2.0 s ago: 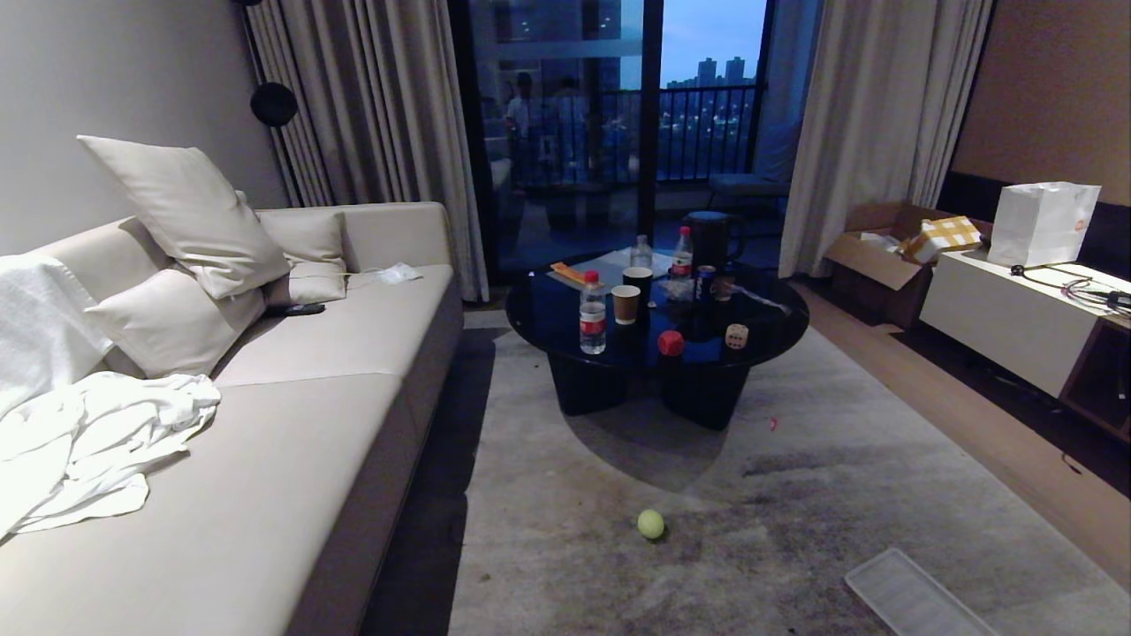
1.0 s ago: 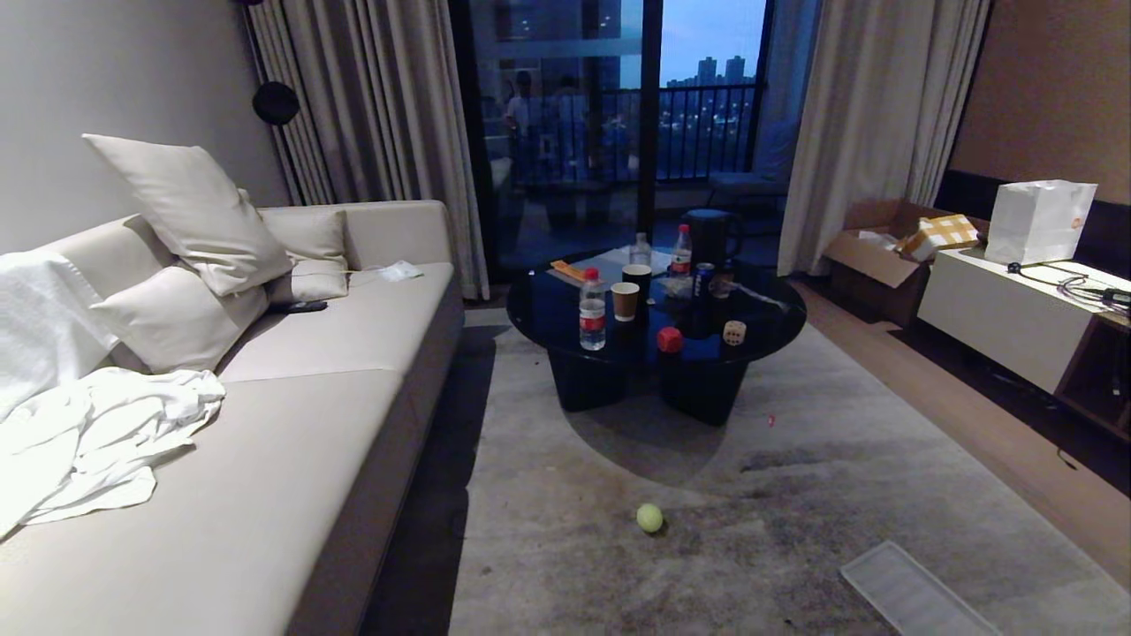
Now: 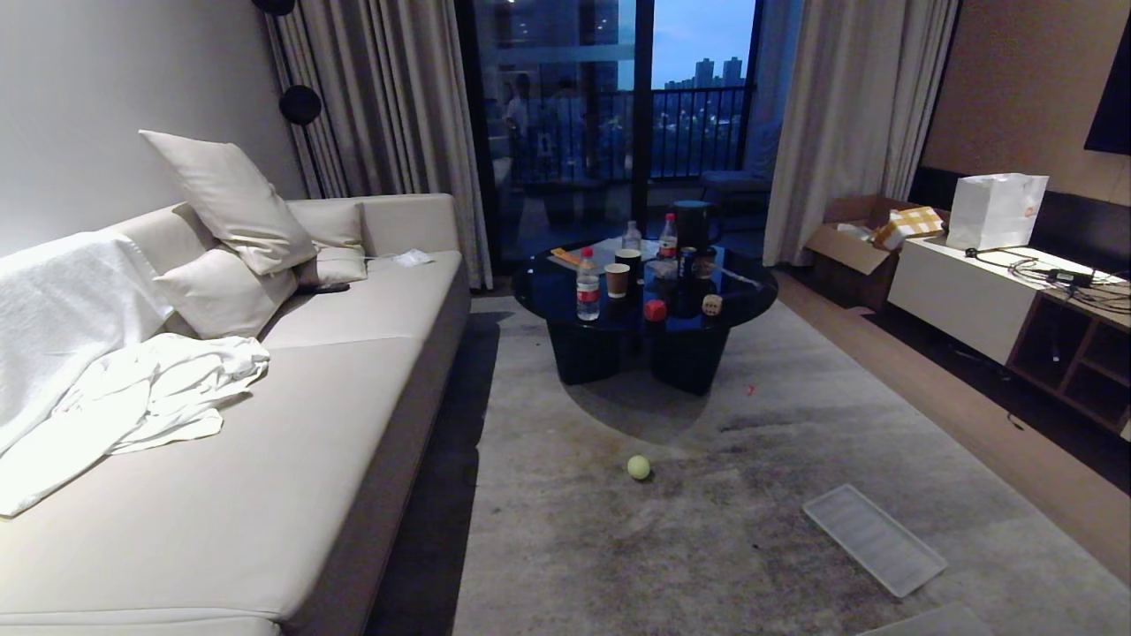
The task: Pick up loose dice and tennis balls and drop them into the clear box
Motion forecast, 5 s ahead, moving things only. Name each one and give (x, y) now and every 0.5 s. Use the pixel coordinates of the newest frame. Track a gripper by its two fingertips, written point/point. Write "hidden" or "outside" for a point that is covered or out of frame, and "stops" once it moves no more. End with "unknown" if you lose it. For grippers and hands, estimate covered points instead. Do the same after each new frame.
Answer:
yellow-green tennis ball: (638, 466) (639, 469) (640, 471) (645, 495) (652, 523) (660, 559) (669, 594) (669, 583) (668, 565) (668, 539) (668, 511)

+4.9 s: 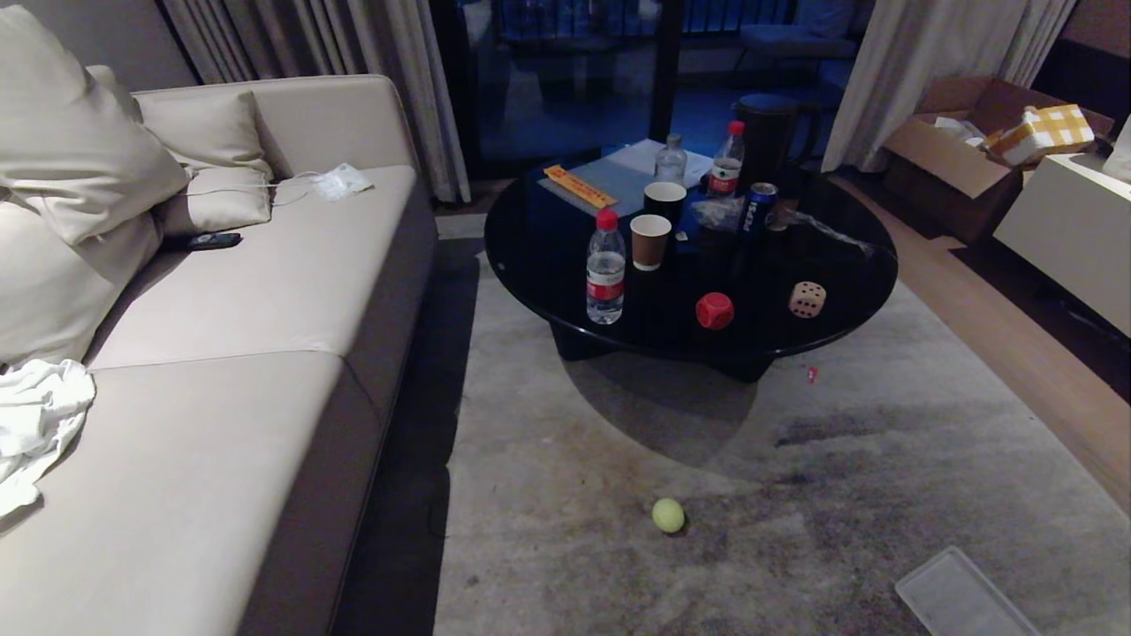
yellow-green tennis ball: (668, 514) (669, 489) (671, 464) (674, 440) (677, 421) (680, 405) (683, 389) (690, 368) stops

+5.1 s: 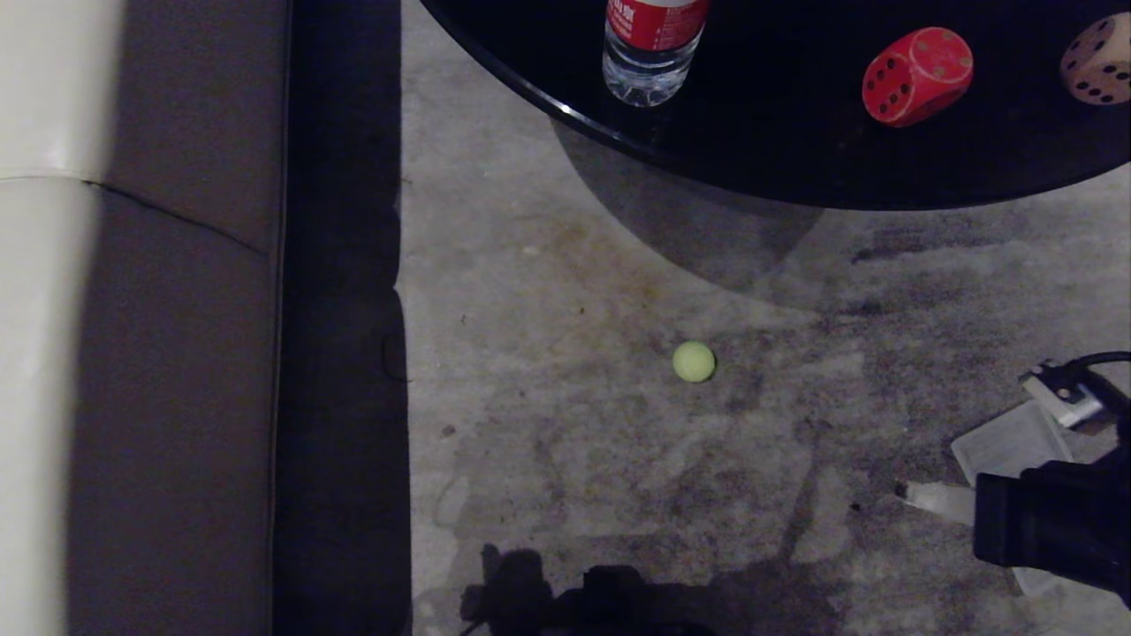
yellow-green tennis ball: (693, 360) (693, 360) (693, 360) (693, 360) (693, 360) (693, 360) (693, 360) (693, 360) (695, 355) (702, 340) (703, 336)
black robot gripper: (894, 489)/(899, 484) (784, 455)/(790, 451) (731, 441)/(756, 423) (711, 441)/(763, 386) (682, 415)/(742, 362) (676, 400)/(738, 349) (680, 404)/(743, 352) (681, 406)/(746, 354) (682, 408)/(747, 355) (682, 402)/(748, 350) (680, 384)/(745, 337)

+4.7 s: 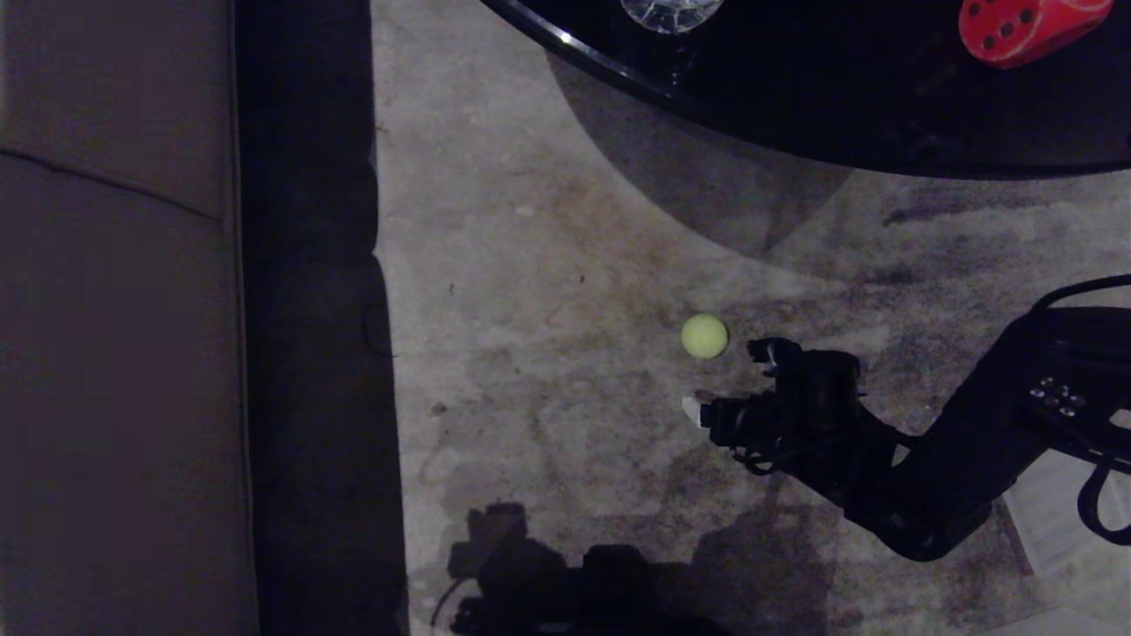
yellow-green tennis ball: (703, 336) (703, 336) (703, 336) (703, 336) (703, 335) (707, 333) (742, 329) (774, 325) hidden hidden hidden
black robot gripper: (682, 397)/(749, 346) (679, 373)/(741, 328) (674, 359)/(735, 320) (670, 345)/(729, 313) (668, 333)/(723, 309) (680, 329)/(723, 315) (714, 326)/(759, 310) (744, 323)/(792, 306) outside outside outside

